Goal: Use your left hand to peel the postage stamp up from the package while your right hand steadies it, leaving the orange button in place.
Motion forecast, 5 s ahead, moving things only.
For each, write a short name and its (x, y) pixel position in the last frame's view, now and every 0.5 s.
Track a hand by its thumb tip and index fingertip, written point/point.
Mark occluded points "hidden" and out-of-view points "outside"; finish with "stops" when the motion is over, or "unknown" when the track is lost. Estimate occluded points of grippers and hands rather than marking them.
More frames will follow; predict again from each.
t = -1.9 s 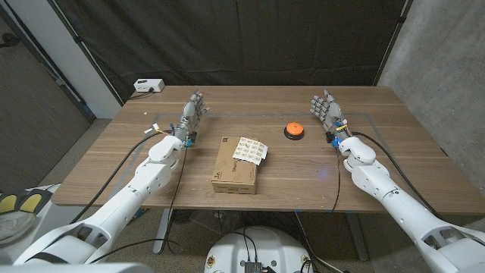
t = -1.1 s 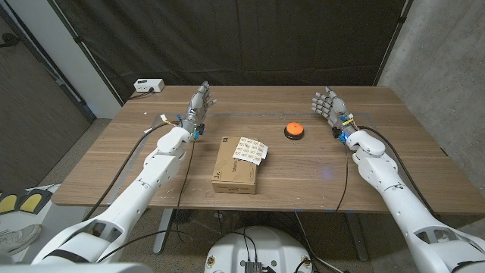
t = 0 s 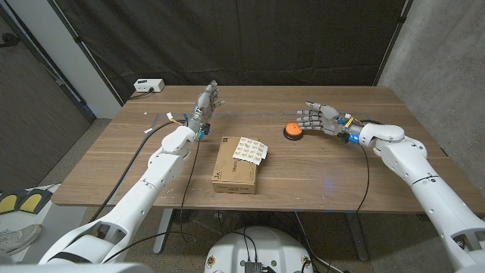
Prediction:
right robot hand: (305, 102)/(297, 112) (298, 111)/(291, 121) (292, 118)/(284, 130) (285, 124)/(279, 136) (278, 128)/(274, 141) (273, 132)/(271, 146) (269, 135)/(268, 150) (267, 136)/(267, 151) (267, 138)/(265, 152) (267, 142)/(265, 155) (262, 144)/(263, 156)

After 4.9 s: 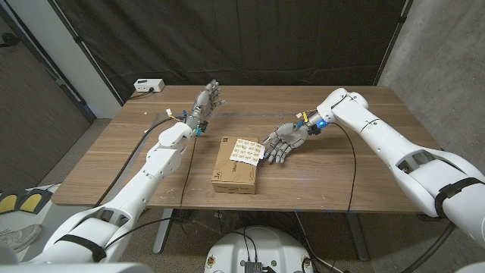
white sheet of postage stamps: (247, 152) (247, 152) (247, 151) (245, 147) (244, 139) (248, 130) (253, 120) (255, 113) (255, 108) (255, 105) (253, 103)
left robot hand: (209, 85)/(214, 80) (208, 85)/(214, 80) (207, 86)/(212, 80) (207, 86)/(211, 80) (211, 86)/(217, 81) (222, 87)/(229, 82) (231, 92)/(236, 84) (234, 99)/(240, 89) (237, 104)/(242, 92) (242, 105)/(246, 91) (246, 104)/(250, 92)
right robot hand: (263, 143)/(264, 156) (260, 144)/(262, 155) (257, 146)/(261, 154) (254, 144)/(259, 150) (254, 134)/(257, 140) (255, 123)/(258, 128) (258, 112)/(260, 118) (262, 105)/(263, 111) (265, 101)/(264, 106) (264, 98)/(263, 103) (262, 96)/(260, 101)

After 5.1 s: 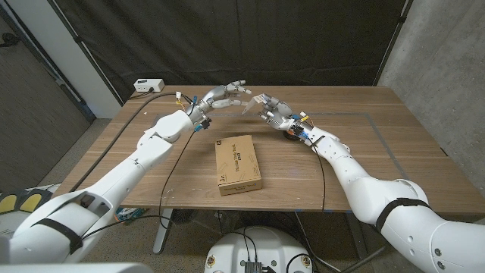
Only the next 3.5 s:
left robot hand: (247, 104)/(251, 93) (247, 103)/(251, 93) (248, 102)/(250, 94) (248, 100)/(250, 93) (248, 94)/(250, 91) (242, 89)/(242, 85) (237, 88)/(239, 84) (236, 86)/(235, 74)
right robot hand: (261, 96)/(260, 101) (261, 94)/(259, 100) (260, 92)/(259, 99) (259, 92)/(258, 99) (258, 93)/(258, 99) (255, 93)/(254, 100) (255, 93)/(253, 100) (261, 89)/(249, 95)

